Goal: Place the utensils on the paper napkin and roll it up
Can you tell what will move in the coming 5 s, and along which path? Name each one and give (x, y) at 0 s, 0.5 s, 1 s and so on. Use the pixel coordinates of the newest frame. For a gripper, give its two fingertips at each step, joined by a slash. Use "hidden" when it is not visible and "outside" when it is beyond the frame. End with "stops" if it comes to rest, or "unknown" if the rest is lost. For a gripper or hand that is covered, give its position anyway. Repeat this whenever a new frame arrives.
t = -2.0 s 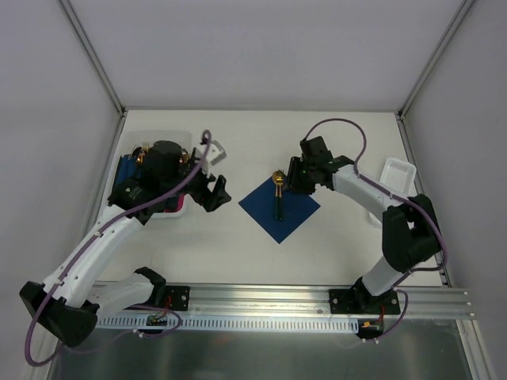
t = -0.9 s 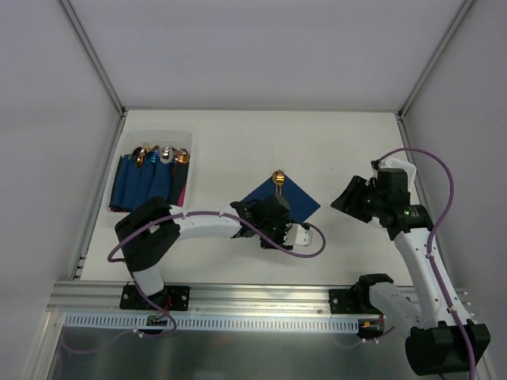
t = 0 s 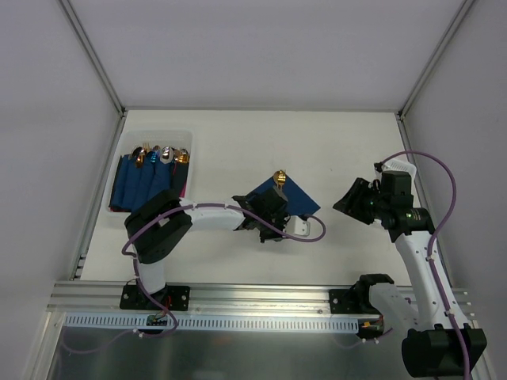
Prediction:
gold spoon with dark handle: (277, 196) (279, 203) (279, 203) (279, 203) (278, 204) hidden (278, 208) hidden hidden hidden (277, 208)
gold fork with dark handle: (281, 196) (283, 203) (283, 203) (283, 203) (282, 204) hidden (281, 208) hidden hidden hidden (281, 208)
robot's left gripper: (281, 241)/(281, 241) (279, 249)/(278, 255) (276, 251)/(275, 256) (278, 251)/(277, 256) (278, 253)/(278, 254) (283, 252)/(283, 252) (285, 225)/(285, 226) (282, 220)/(282, 220) (282, 216)/(283, 216) (281, 213)/(281, 213) (276, 200)/(277, 206)
robot's right gripper: (336, 206)/(346, 211) (335, 207)/(345, 211) (335, 208)/(345, 213) (334, 211)/(344, 216) (335, 211)/(345, 216) (335, 214)/(343, 218) (331, 221)/(336, 224) (317, 228)/(317, 228) (300, 226)/(300, 226) (291, 226)/(291, 226) (290, 229)/(290, 229)

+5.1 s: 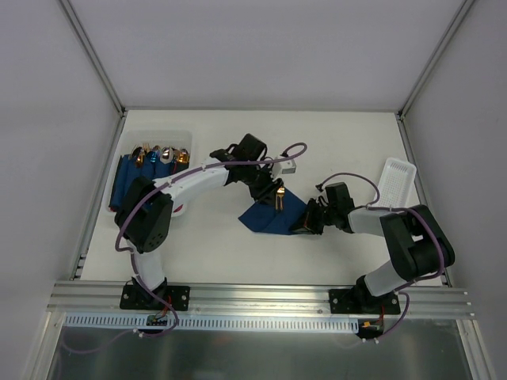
robot's left gripper: (274, 199)/(276, 205) (276, 224)/(277, 226) (275, 232)/(277, 233) (274, 229)/(276, 230) (274, 224)/(276, 225) (272, 224)/(274, 225) (268, 226)/(269, 226) (265, 225)/(266, 225) (264, 224)/(265, 224) (264, 224)/(265, 224) (263, 219)/(267, 219)
robot's right gripper: (290, 229)/(290, 229) (289, 228)/(289, 228) (289, 228)/(289, 228) (289, 228)/(289, 228) (290, 228)/(290, 228) (290, 228)/(290, 228) (292, 223)/(292, 223) (293, 220)/(293, 220) (299, 217)/(299, 217) (285, 209)/(285, 209) (283, 214)/(283, 214)

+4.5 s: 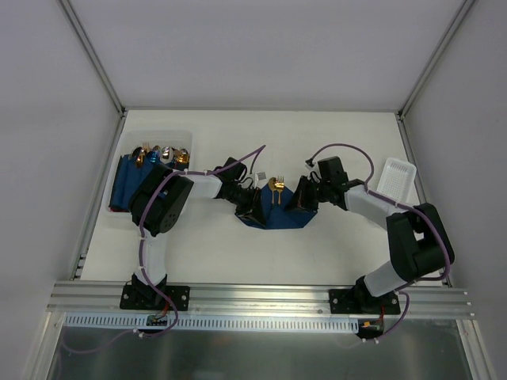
blue paper napkin: (276, 209) (275, 209) (275, 208) (275, 208) (276, 207) (276, 206) (274, 206) (272, 204) (265, 202) (262, 201) (261, 200)
gold spoon with dark handle: (273, 202) (273, 202) (273, 201) (275, 200) (275, 199) (274, 198) (274, 198) (273, 196) (270, 196) (267, 195) (266, 194)
gold fork with dark handle: (279, 201) (279, 201) (280, 200) (281, 199) (283, 198) (283, 197) (283, 197) (282, 196) (277, 195) (275, 193) (273, 192)
robot's left gripper: (264, 224)/(265, 224) (263, 219)/(267, 219) (271, 216)/(274, 217) (278, 216)/(281, 216) (279, 214)/(282, 213) (279, 213)/(281, 213) (278, 212)/(281, 212) (278, 211)/(280, 211) (277, 210)/(279, 210) (269, 208)/(272, 207) (264, 212)/(267, 212)
robot's right gripper: (285, 209)/(285, 209) (283, 214)/(283, 214) (284, 215)/(284, 215) (285, 216)/(285, 216) (294, 204)/(298, 206) (309, 214)/(318, 218) (294, 208)/(300, 211) (293, 209)/(293, 209) (280, 201)/(280, 201) stops

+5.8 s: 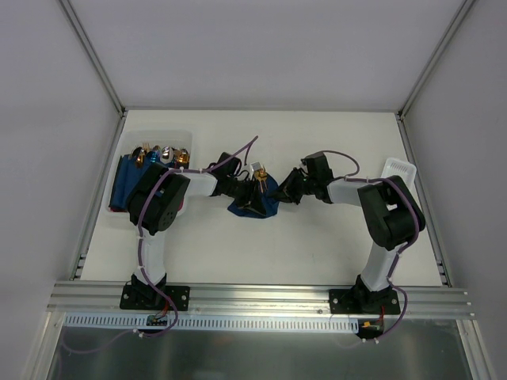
robot's left gripper: (264, 214)/(266, 213) (263, 213)/(266, 212) (263, 213)/(266, 212) (262, 213)/(265, 212) (262, 213)/(265, 212) (262, 213)/(265, 212) (262, 213)/(265, 212) (262, 212)/(265, 212) (257, 207)/(261, 207) (247, 181)/(252, 180) (247, 198)/(250, 197)
robot's right gripper: (268, 196)/(268, 196) (266, 194)/(270, 198) (265, 194)/(270, 200) (265, 189)/(275, 197) (271, 194)/(283, 202) (281, 198)/(293, 206) (281, 194)/(283, 196) (271, 196)/(271, 196) (268, 198)/(269, 199) (264, 196)/(270, 201) (265, 196)/(268, 199)

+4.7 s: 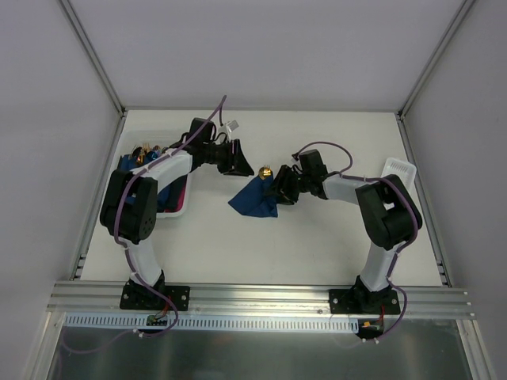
robot's left gripper: (250, 174)/(254, 173) (252, 201)/(256, 200) (257, 207)/(262, 207) (258, 204)/(263, 206) (261, 205)/(262, 205) (263, 205)/(264, 205) (264, 205)/(264, 205) (264, 205)/(264, 205) (251, 199)/(257, 199) (251, 168)/(256, 167) (266, 187)/(269, 186)
robot's right gripper: (263, 195)/(270, 200) (266, 196)/(268, 198) (267, 196)/(268, 197) (268, 196)/(269, 197) (268, 196)/(269, 197) (268, 196)/(270, 197) (266, 195)/(269, 198) (260, 193)/(266, 199) (257, 192)/(266, 203) stops

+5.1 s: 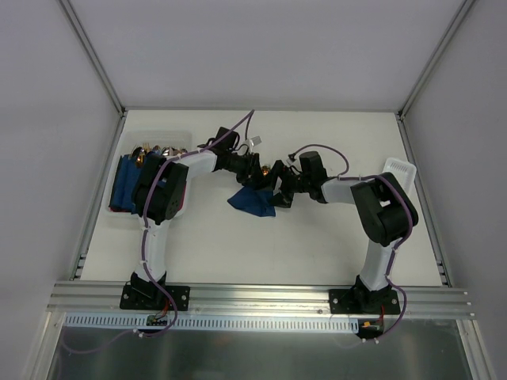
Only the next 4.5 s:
robot's left gripper: (267, 188)/(269, 187) (259, 204)/(260, 204) (257, 207)/(258, 206) (257, 207)/(257, 207) (255, 209)/(256, 209) (253, 207)/(254, 207) (260, 210)/(260, 210) (255, 212)/(256, 212) stops
robot's right gripper: (254, 189)/(266, 202) (256, 190)/(267, 202) (263, 193)/(266, 195) (260, 193)/(260, 193) (261, 206)/(261, 206) (260, 207)/(260, 207) (256, 207)/(256, 207) (257, 207)/(257, 207) (264, 199)/(268, 202) (271, 193)/(274, 195)

